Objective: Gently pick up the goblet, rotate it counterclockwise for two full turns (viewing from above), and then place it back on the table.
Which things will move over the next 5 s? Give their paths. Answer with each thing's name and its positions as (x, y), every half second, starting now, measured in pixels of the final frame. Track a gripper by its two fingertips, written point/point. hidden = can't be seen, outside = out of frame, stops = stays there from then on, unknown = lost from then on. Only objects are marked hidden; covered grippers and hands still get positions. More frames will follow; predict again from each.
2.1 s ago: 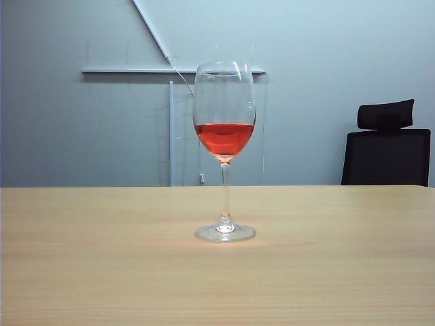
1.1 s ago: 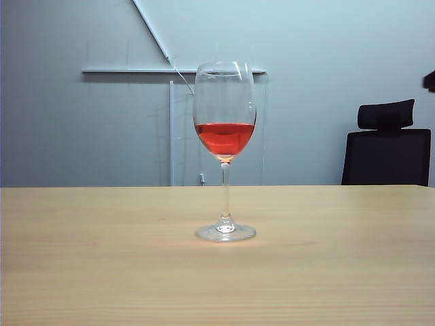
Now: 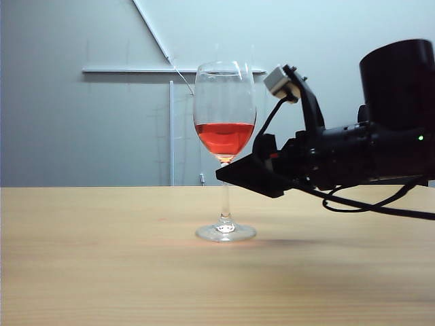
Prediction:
goblet with red liquid: (225, 151) (225, 151) (225, 151) (224, 151) (223, 134) (224, 112) (230, 107) (230, 97) (208, 63) (191, 26) (187, 40)
robot's right gripper: (217, 176)/(238, 173) (208, 181)/(228, 178) (197, 173)/(217, 172) (205, 172)/(212, 172) (205, 165)/(207, 166) (207, 124)/(209, 126) (220, 126)/(222, 128) (227, 119)/(229, 120) (210, 97)/(213, 96) (179, 38)/(182, 40) (166, 53)/(168, 56)

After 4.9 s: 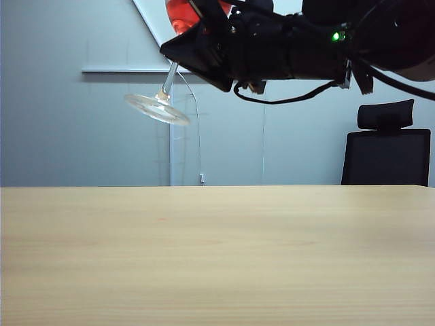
goblet with red liquid: (186, 37) (196, 67) (197, 94) (185, 118) (174, 125) (163, 96) (176, 74) (207, 112) (212, 135) (209, 144) (208, 150)
robot's right gripper: (166, 50)/(168, 53) (174, 89)/(176, 92) (185, 134)/(187, 136) (188, 145)/(191, 145) (181, 157)/(184, 155) (151, 117)/(154, 117) (157, 86)/(160, 88) (198, 141)/(201, 142) (199, 160)/(202, 160) (198, 168)/(201, 168) (196, 173)/(201, 173)

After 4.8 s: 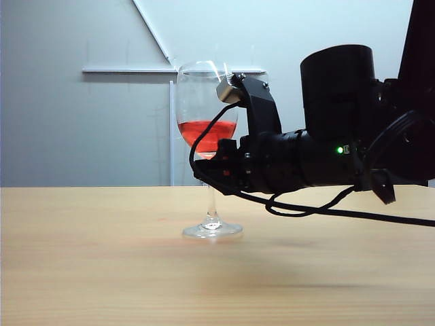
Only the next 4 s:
robot's right gripper: (197, 173)/(200, 173) (191, 171)/(205, 171) (206, 169)/(229, 168) (266, 141)/(290, 142) (319, 94)/(319, 94) (319, 103)/(319, 103) (424, 88)/(424, 88) outside outside

